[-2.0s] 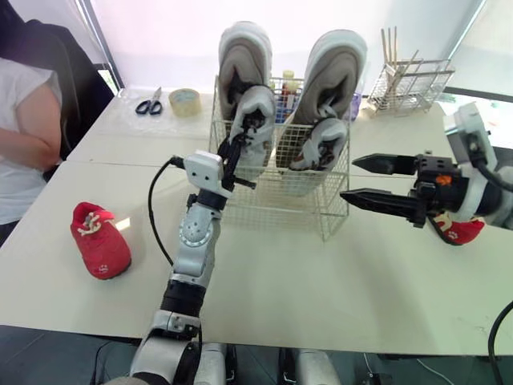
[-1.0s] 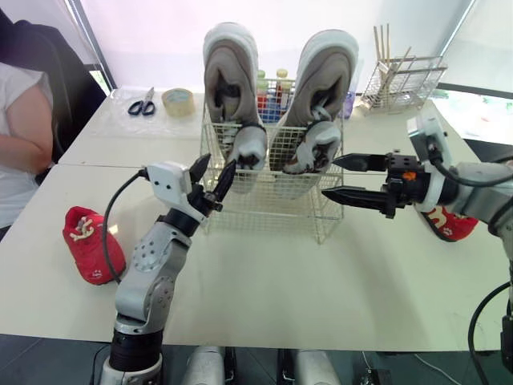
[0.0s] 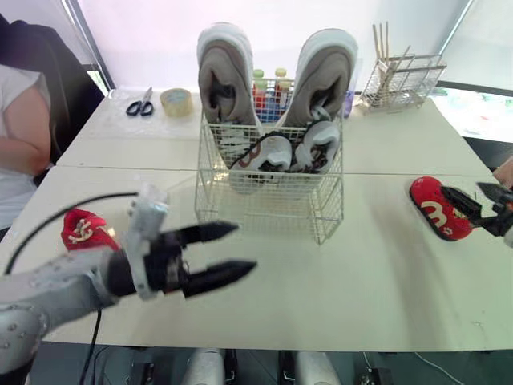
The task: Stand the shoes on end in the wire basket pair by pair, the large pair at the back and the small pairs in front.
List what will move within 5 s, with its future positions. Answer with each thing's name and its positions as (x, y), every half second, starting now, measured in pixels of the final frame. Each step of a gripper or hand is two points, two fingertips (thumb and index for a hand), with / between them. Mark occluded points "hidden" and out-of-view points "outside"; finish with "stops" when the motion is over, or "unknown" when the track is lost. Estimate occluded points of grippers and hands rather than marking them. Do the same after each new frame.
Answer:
small white sneaker: (261, 162) (259, 162) (255, 162) (252, 162) (244, 162) (250, 158) (249, 160) (249, 160) hidden (257, 162) hidden
small red shoe: (442, 209) (441, 208) (434, 200) (430, 195) hidden (269, 174) (257, 199) (259, 200) (234, 124) (239, 92) (261, 120)
small red shoe: (94, 245) (94, 245) (90, 250) (87, 253) (80, 259) (86, 253) (83, 254) (83, 254) (91, 247) stops
left gripper: (239, 226)/(257, 264) (256, 257)/(277, 301) (247, 260)/(268, 300) (229, 242)/(247, 275) (200, 188)/(208, 203) (159, 169)/(155, 178) (207, 203)/(213, 233) (225, 217)/(235, 230) (211, 169)/(220, 168) (220, 142)/(229, 138) (239, 164)/(249, 164)
right gripper: (476, 183)/(440, 188) (475, 229)/(438, 224) (456, 219)/(426, 217) (449, 213)/(425, 212) outside (341, 108)/(325, 180) (306, 122)/(314, 184) (279, 133)/(313, 194) (312, 100)/(310, 131) (307, 90)/(296, 90) (298, 92)/(294, 79)
human hand: (493, 174)/(503, 187) (494, 173)/(505, 190) (488, 170)/(499, 187) (487, 168)/(498, 184) (486, 161)/(496, 176) outside outside outside outside outside (495, 171)/(504, 185)

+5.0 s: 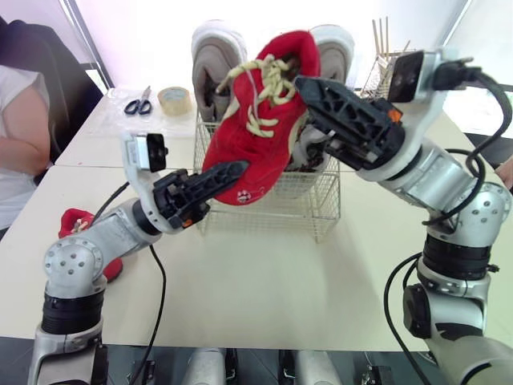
small red shoe: (261, 120) (284, 136) (306, 151) (307, 173) (307, 179) (309, 183) (307, 184) (310, 185) (307, 185) (309, 186) (317, 188)
small red shoe: (91, 247) (91, 248) (90, 248) (89, 249) (90, 248) (91, 248) (84, 251) (87, 250) (82, 252) (67, 221) (72, 98)
left gripper: (239, 164)/(249, 164) (220, 178)/(230, 186) (200, 191)/(210, 208) (191, 188)/(201, 206) (190, 184)/(199, 199) (191, 184)/(199, 198) (101, 155)/(107, 157) (37, 247)/(42, 245) (59, 242)/(65, 243) (56, 219)/(65, 226) (59, 125)/(80, 141)
right gripper: (298, 92)/(294, 79) (313, 109)/(309, 108) (327, 125)/(323, 136) (330, 148)/(323, 165) (331, 147)/(323, 173) (337, 142)/(332, 171) (306, 107)/(334, 167) (244, 198)/(266, 258) (244, 204)/(263, 261) (253, 187)/(264, 240) (285, 136)/(284, 182)
human hand: (495, 171)/(504, 185) outside outside (492, 166)/(500, 180) outside outside outside (487, 156)/(490, 166) (483, 154)/(485, 164) outside outside

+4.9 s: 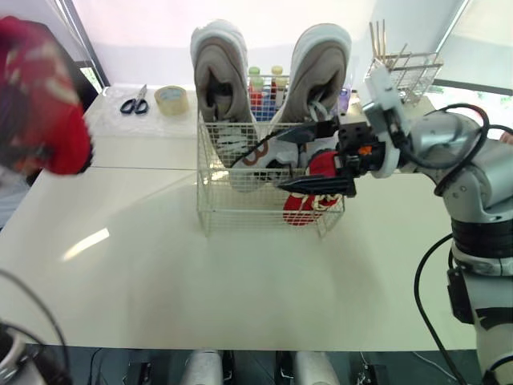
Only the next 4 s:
small red shoe: (38, 96) (204, 107) (248, 148) (250, 163) (250, 176) (242, 176) (240, 180) (243, 188) (240, 188)
left gripper: (28, 132)/(51, 151) (181, 96)/(195, 102) (225, 138)/(238, 144) (222, 152)/(244, 167) (217, 164)/(248, 185) (209, 167)/(242, 184) (210, 177)/(243, 196) (197, 205)/(226, 228) (142, 249)/(171, 263)
right gripper: (276, 138)/(275, 185) (322, 129)/(322, 167) (382, 173)/(373, 202) (373, 180)/(365, 206) (366, 186)/(358, 210) (364, 191)/(355, 212) (360, 194)/(351, 214) (358, 203)/(349, 223) (361, 221)/(353, 241)

